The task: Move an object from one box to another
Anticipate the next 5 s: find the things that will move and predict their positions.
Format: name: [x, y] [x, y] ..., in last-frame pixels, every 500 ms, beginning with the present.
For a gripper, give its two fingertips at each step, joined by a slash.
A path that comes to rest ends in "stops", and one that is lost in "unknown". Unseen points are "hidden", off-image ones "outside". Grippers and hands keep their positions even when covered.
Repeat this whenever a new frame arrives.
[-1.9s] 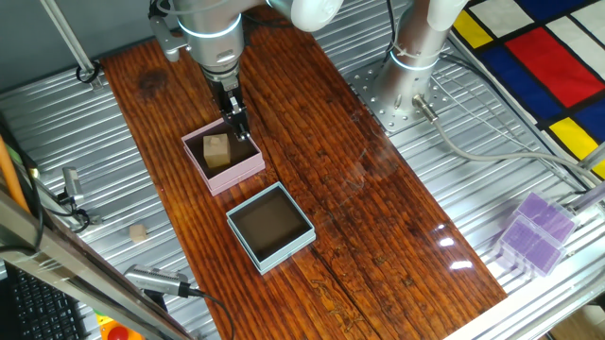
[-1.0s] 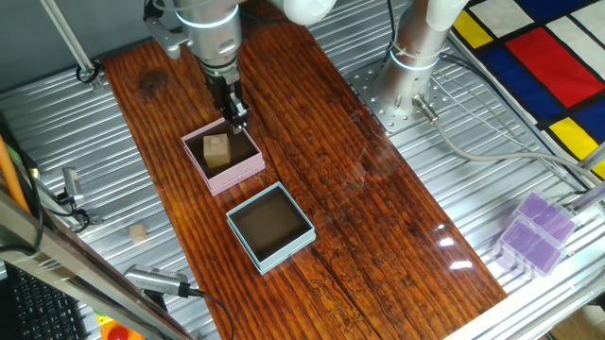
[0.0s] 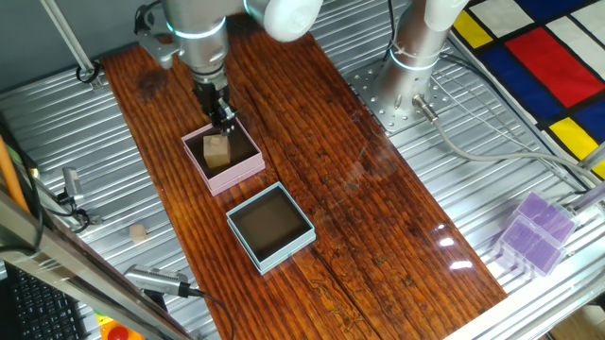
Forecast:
small wooden cube: [216, 141] [216, 141] [216, 141] [216, 141] [216, 141] [217, 141] [218, 141] [233, 159] [243, 171] stops
gripper: [221, 131]/[218, 128] [220, 140]/[210, 131] [221, 142]/[211, 133] [221, 144]/[210, 135] [221, 147]/[210, 138] [217, 142]/[212, 138] [220, 140]/[216, 136] [236, 162]/[233, 158] [246, 177]/[243, 172] [239, 168]/[235, 163] [239, 167]/[235, 163]

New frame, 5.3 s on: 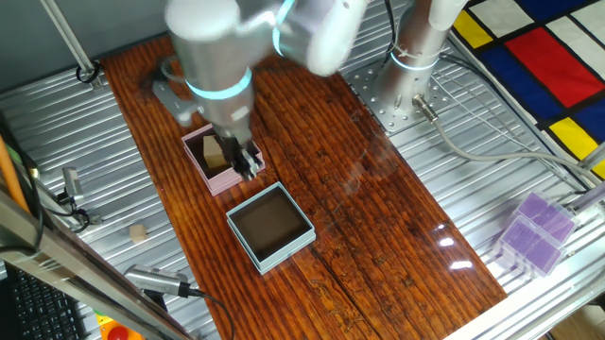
small wooden cube: [246, 174] [262, 201] [251, 213] [244, 220] stops
gripper: [246, 178]/[242, 174] [259, 200]/[256, 196] [261, 206]/[257, 201] [255, 190]/[244, 179] [237, 152]/[224, 143] [228, 139]/[214, 132] [228, 142]/[214, 136] [228, 142]/[214, 137] [228, 142]/[214, 137] [228, 141]/[214, 137] [223, 144]/[202, 138]

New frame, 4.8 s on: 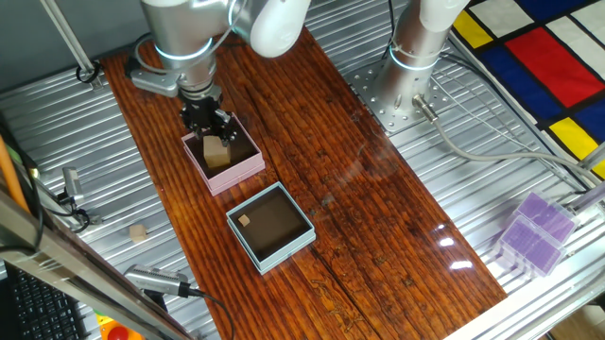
large wooden cube: [217, 151] [217, 151] [217, 151] [217, 151] [217, 151] [217, 151] [217, 151] [218, 149] [224, 145] [233, 149] [241, 160]
gripper: [222, 143]/[204, 138] [224, 145]/[203, 141] [224, 146]/[202, 141] [226, 146]/[204, 142] [226, 146]/[204, 143] [228, 147]/[202, 144] [230, 149]/[202, 145] [227, 146]/[206, 140] [234, 148]/[215, 135] [240, 154]/[225, 137] [241, 155]/[227, 137]

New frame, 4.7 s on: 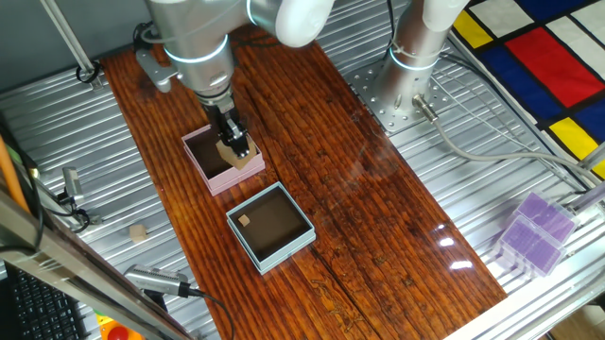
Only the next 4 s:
large wooden cube: [236, 151] [244, 166] [252, 181] [260, 199] [265, 223] [263, 228] stops
gripper: [240, 154]/[226, 137] [241, 154]/[227, 137] [247, 159]/[230, 144] [265, 200]/[249, 182] [272, 235]/[257, 216] [270, 229]/[252, 213] [272, 216]/[242, 196] [268, 189]/[247, 171] [262, 155]/[257, 150]

